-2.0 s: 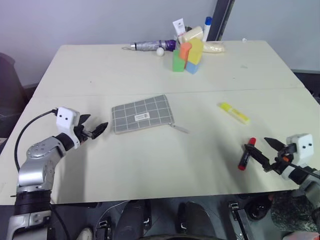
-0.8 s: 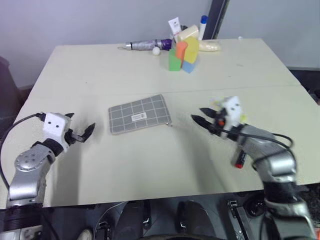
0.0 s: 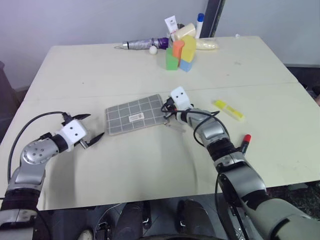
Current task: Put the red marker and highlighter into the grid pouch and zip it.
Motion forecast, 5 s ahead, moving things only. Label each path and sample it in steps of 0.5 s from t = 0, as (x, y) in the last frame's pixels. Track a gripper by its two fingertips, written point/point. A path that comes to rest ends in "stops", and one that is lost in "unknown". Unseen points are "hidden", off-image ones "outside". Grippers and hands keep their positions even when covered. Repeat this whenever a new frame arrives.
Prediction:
grey grid pouch: (136, 115) (127, 119) (122, 121) (140, 109) (149, 104) (158, 100) (164, 98) (169, 98) (174, 97) (179, 102) (178, 103)
left gripper: (105, 132)/(91, 115) (111, 139)/(107, 112) (113, 135)/(114, 127) (125, 122)/(123, 119) (135, 117)/(133, 114) (145, 112)/(142, 110) (150, 111)/(147, 109) (154, 110)/(152, 108) (159, 109)/(156, 107) (166, 115)/(163, 112) (165, 115)/(162, 113)
right gripper: (163, 112)/(166, 105) (155, 113)/(157, 106) (151, 116)/(153, 109) (179, 96)/(180, 91) (179, 97)/(181, 93) (178, 97)/(183, 95) (176, 106)/(181, 102) (178, 118)/(184, 112) (180, 130)/(186, 121) (224, 120)/(234, 116) (232, 116)/(241, 114)

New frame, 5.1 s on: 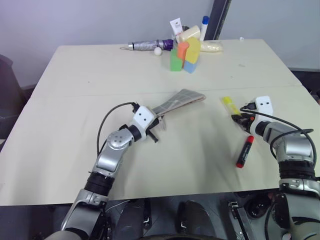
grey grid pouch: (178, 103) (177, 101) (179, 107) (181, 115) (183, 117) (187, 111) (191, 105) (194, 105) (193, 106) (192, 107) (192, 109)
yellow highlighter: (234, 109) (219, 113) (210, 117) (205, 124) (195, 130) hidden hidden hidden hidden hidden hidden
red and black marker: (246, 152) (246, 152) (246, 152) (246, 152) (246, 152) (247, 153) (247, 153) (246, 147) (230, 126) (225, 124) (218, 123)
left gripper: (165, 115)/(162, 113) (164, 113)/(161, 111) (166, 118)/(164, 116) (168, 126)/(167, 122) (171, 129)/(170, 126) (173, 124)/(172, 121) (176, 119)/(174, 116) (179, 119)/(177, 116) (177, 118)/(174, 115) (176, 120)/(173, 117) (176, 122)/(173, 119)
right gripper: (231, 116)/(239, 113) (220, 121)/(228, 115) (213, 125)/(219, 117) (207, 130)/(212, 122) (205, 138)/(210, 130) (226, 145)/(235, 140) (247, 151)/(259, 149) (242, 149)/(247, 145) (229, 130)/(234, 125) (224, 128)/(230, 124) (217, 127)/(222, 123)

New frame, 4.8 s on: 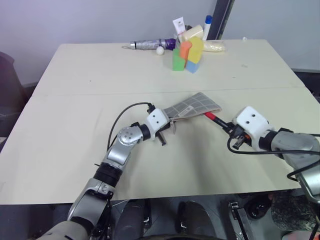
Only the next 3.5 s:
grey grid pouch: (191, 107) (192, 111) (193, 114) (192, 116) (195, 105) (198, 99) (195, 99) (189, 102)
red and black marker: (222, 124) (211, 123) (199, 123) (195, 123) (199, 106) (202, 97) (201, 95) hidden
left gripper: (175, 121)/(172, 118) (176, 124)/(175, 120) (178, 127)/(178, 122) (178, 125)/(178, 122) (180, 115)/(177, 112) (184, 109)/(180, 107) (180, 109)/(177, 107) (174, 107)/(171, 106)
right gripper: (222, 127)/(228, 123) (208, 126)/(212, 122) (194, 125)/(197, 121) (189, 127)/(196, 114) (198, 116)/(212, 93) (175, 119)/(189, 109) (196, 110)/(198, 108) (240, 95)/(242, 94)

